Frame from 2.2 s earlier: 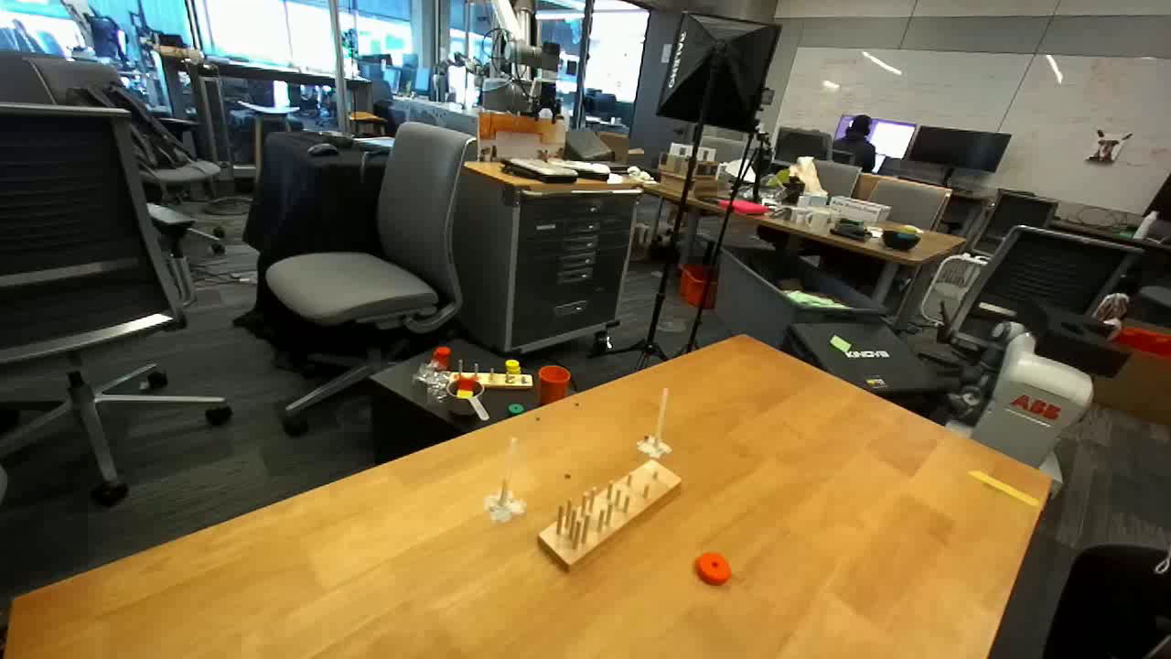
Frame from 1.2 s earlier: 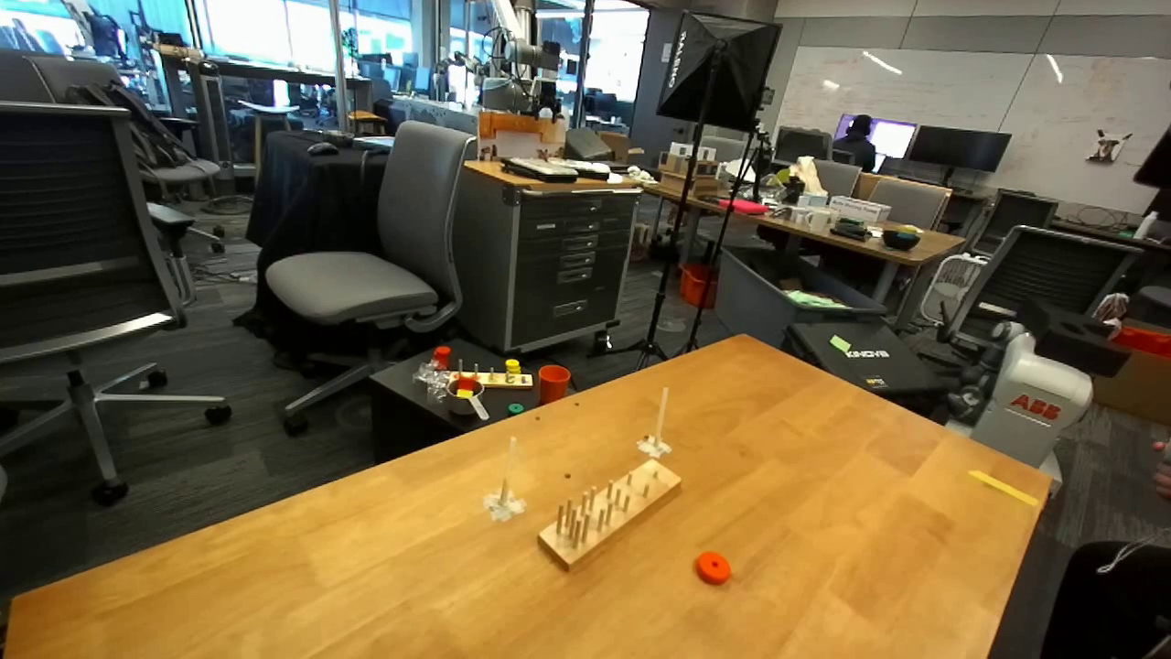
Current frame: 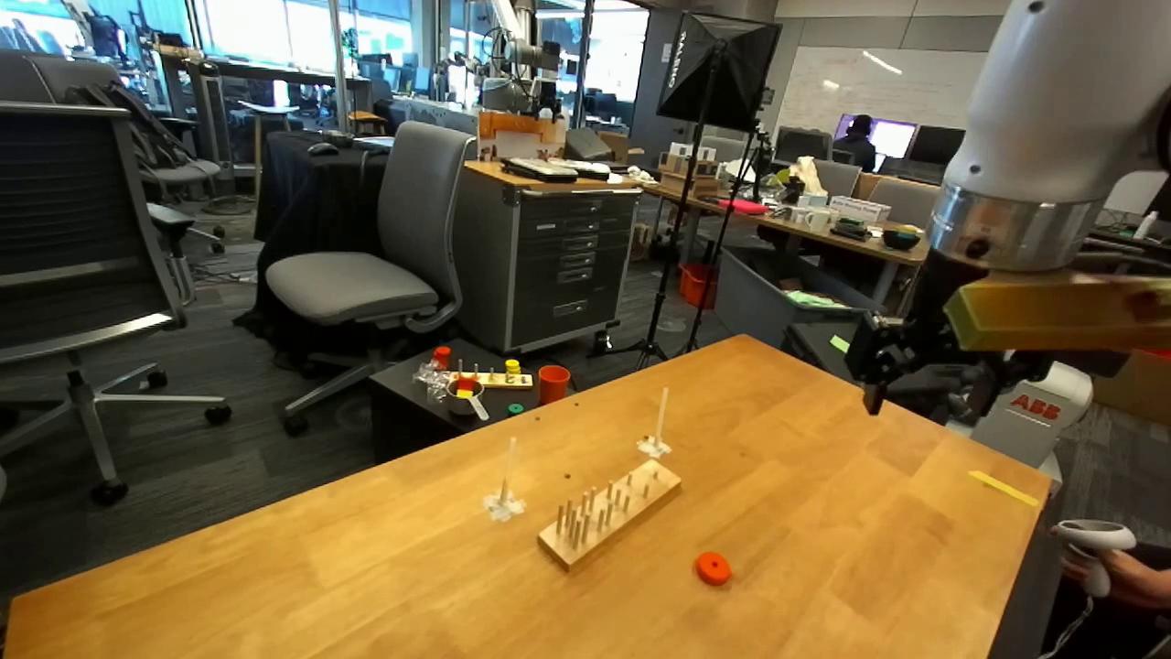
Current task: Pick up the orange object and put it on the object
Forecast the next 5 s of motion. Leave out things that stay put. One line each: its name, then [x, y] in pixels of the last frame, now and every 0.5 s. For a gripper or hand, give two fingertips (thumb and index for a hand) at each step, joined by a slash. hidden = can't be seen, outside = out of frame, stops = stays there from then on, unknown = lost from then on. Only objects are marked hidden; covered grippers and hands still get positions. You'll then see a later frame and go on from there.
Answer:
orange ring disc: [712, 569] [712, 569] [712, 569] [712, 569] [712, 569] [712, 569] [712, 569] [713, 570] [726, 572] [736, 565] [738, 543]
human hand: [1101, 553]/[1063, 562] outside [1100, 458]/[1091, 487] [1091, 459]/[1080, 489] [1082, 461]/[1070, 490] [1097, 471]/[1090, 502] [1114, 483]/[1114, 516] [1121, 492]/[1119, 523] [1119, 488]/[1112, 512] [1116, 470]/[1108, 498] [1111, 462]/[1105, 490]
gripper: [969, 407]/[872, 407] [945, 434]/[850, 435] [927, 475]/[837, 474] [852, 535]/[771, 528] [789, 545]/[713, 534] [765, 553]/[690, 540] [762, 569]/[685, 552] [756, 584]/[681, 565] [746, 595]/[704, 584] [742, 585]/[720, 580] [747, 558]/[734, 555]

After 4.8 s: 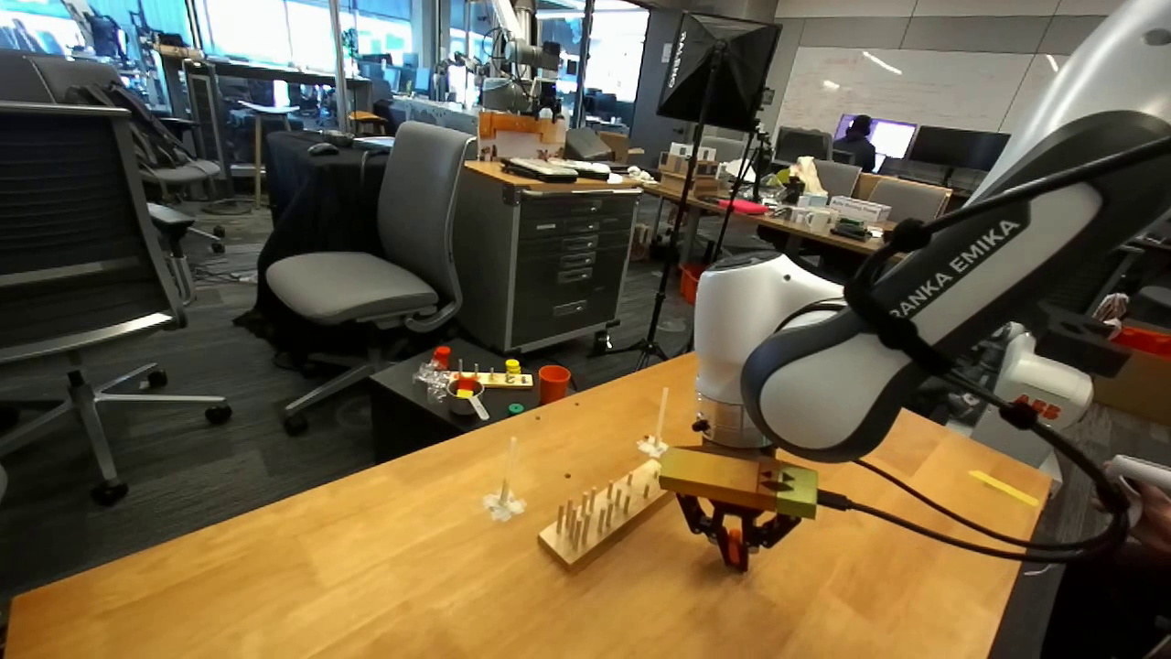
human hand: [1112, 467]/[1103, 494] [1110, 454]/[1107, 482] [1129, 428]/[1114, 456] [1136, 454]/[1111, 482] [1133, 464]/[1114, 494] [1134, 480]/[1118, 516] [1131, 486]/[1118, 518] [1134, 491]/[1119, 520] [1136, 489]/[1120, 514] [1138, 480]/[1119, 506] [1137, 469]/[1117, 496]
gripper: [743, 566]/[729, 562] [759, 555]/[726, 547] [780, 539]/[706, 525] [791, 496]/[718, 490] [785, 509]/[713, 499] [773, 521]/[702, 504] [778, 544]/[707, 523] [760, 544]/[710, 526] [779, 554]/[710, 527] [779, 554]/[709, 526] [775, 544]/[706, 516]

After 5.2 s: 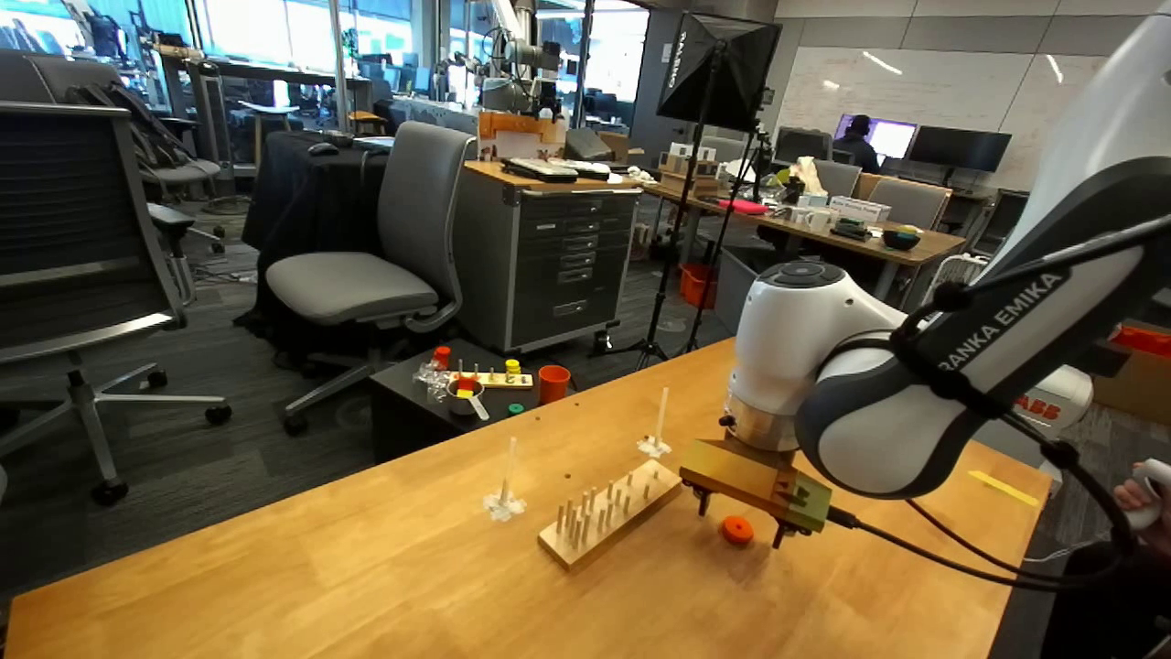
orange ring disc: [736, 531] [734, 529] [733, 520] [732, 510] [763, 507] [792, 503] [811, 496] [831, 489] [821, 474] [795, 454] [779, 445]
human hand: [1136, 465]/[1116, 492] [1136, 465]/[1116, 492] [1123, 437]/[1115, 462] [1110, 407]/[1114, 430] [1091, 408]/[1101, 428] [1088, 413]/[1099, 433] [1118, 423]/[1118, 446] [1148, 432]/[1137, 459] [1140, 436]/[1122, 462] [1114, 437]/[1089, 460] outside
gripper: [774, 542]/[706, 513] [756, 537]/[713, 519] [748, 534]/[718, 521] [747, 516]/[715, 505] [776, 505]/[739, 506] [815, 496]/[783, 511] [848, 474]/[823, 496] [847, 474]/[822, 497] [840, 474]/[816, 497] [811, 451]/[787, 471] [784, 435]/[761, 455]

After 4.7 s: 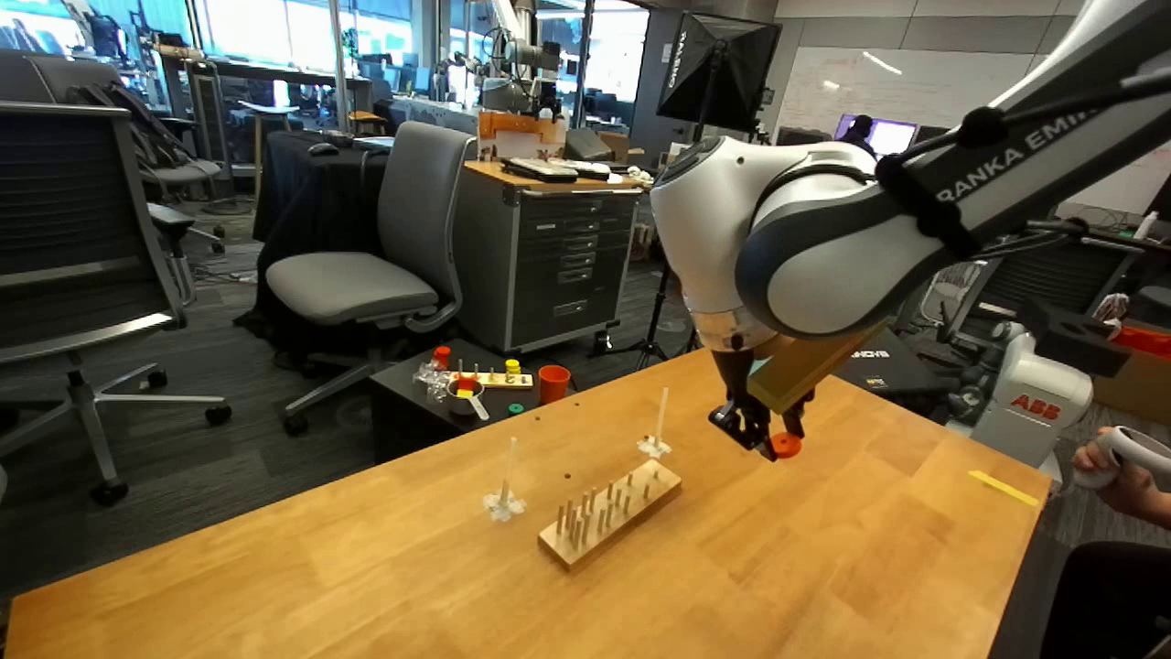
orange ring disc: [783, 445] [775, 445] [742, 452] [711, 463] [687, 475] [686, 480] [693, 483] [692, 485] [677, 483] [662, 482] [646, 481]
human hand: [1101, 438]/[1074, 459] outside outside outside [1138, 449]/[1156, 480] [1139, 443]/[1148, 473] [1141, 435]/[1137, 464] [1138, 430]/[1125, 458] [1127, 431]/[1114, 458] [1117, 432]/[1102, 458] [1119, 434]/[1101, 461]
gripper: [794, 433]/[770, 453] [782, 435]/[759, 455] [761, 441]/[736, 458] [713, 454]/[685, 462] [696, 466]/[666, 471] [704, 478]/[679, 493] [706, 478]/[682, 495] [708, 475]/[684, 492] [685, 469]/[661, 484] [672, 474]/[647, 489] [656, 473]/[632, 487]

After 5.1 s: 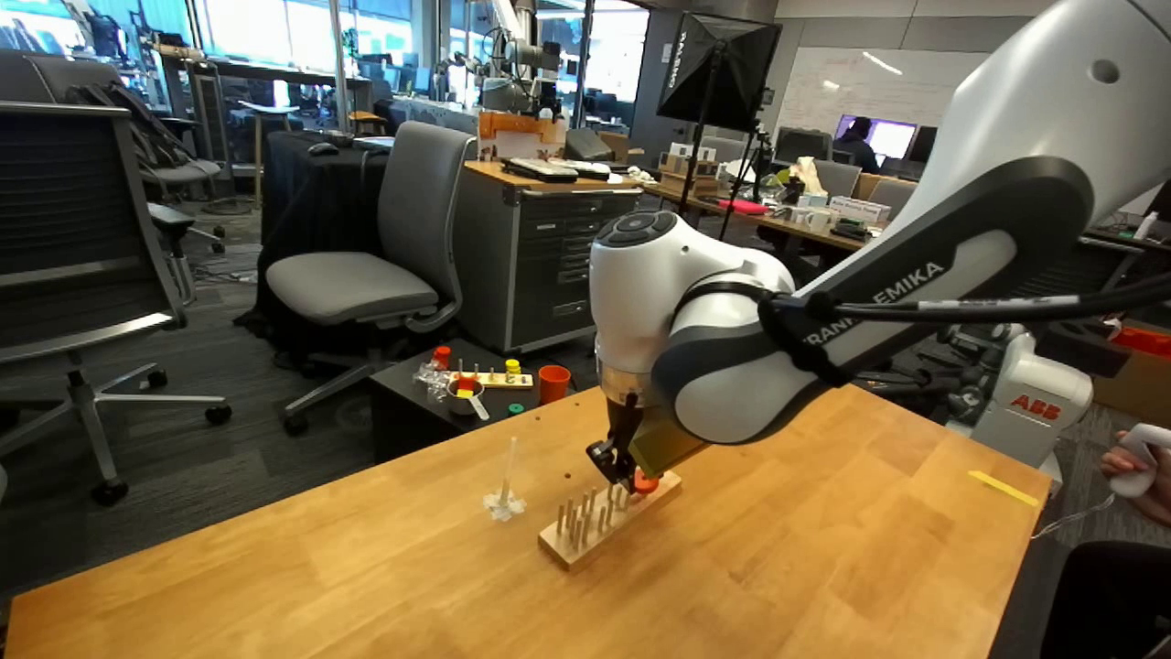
human hand: [1120, 434]/[1101, 461] [1129, 433]/[1113, 457] [1134, 428]/[1118, 454] [1140, 411]/[1123, 437] [1146, 415]/[1131, 439] [1152, 420]/[1139, 444] [1156, 425]/[1143, 450] [1155, 426]/[1141, 454] [1149, 428]/[1132, 455] [1141, 432]/[1123, 457] [1134, 436]/[1117, 461]

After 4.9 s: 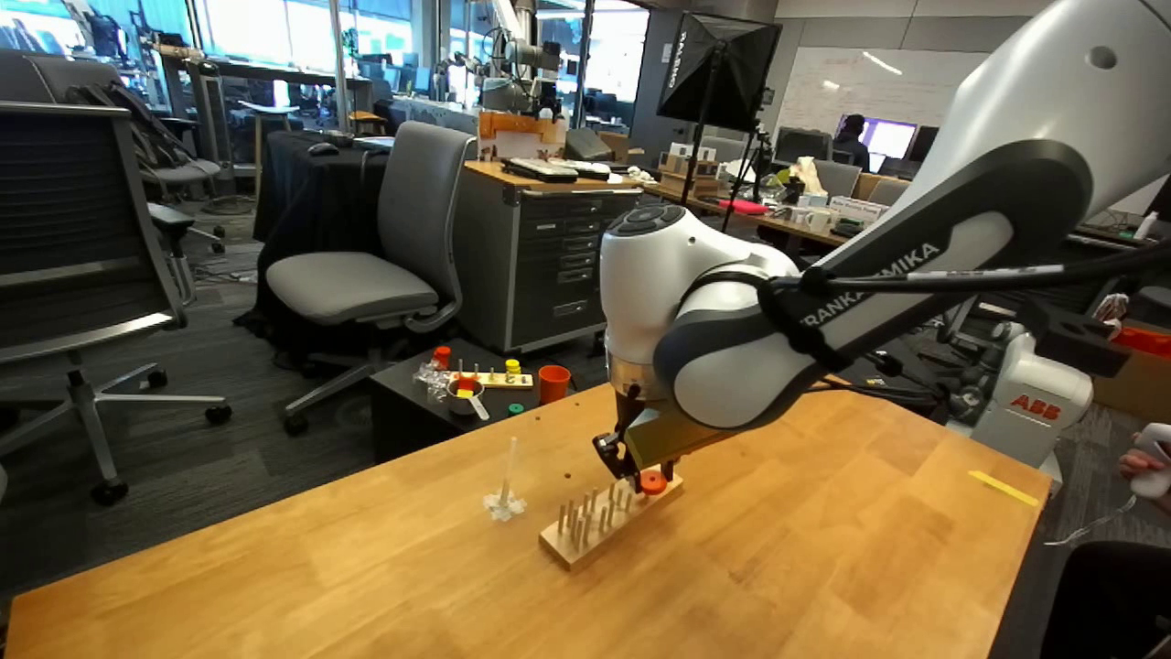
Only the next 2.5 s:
human hand: [1136, 436]/[1118, 461] [1129, 437]/[1113, 461] [1126, 446]/[1097, 465] [1126, 450]/[1093, 468] [1137, 410]/[1110, 431] [1156, 336]/[1141, 360]
gripper: [665, 476]/[638, 486] [664, 476]/[637, 486] [662, 476]/[635, 486] [662, 479]/[635, 489] [667, 474]/[628, 488] [653, 425]/[590, 446]

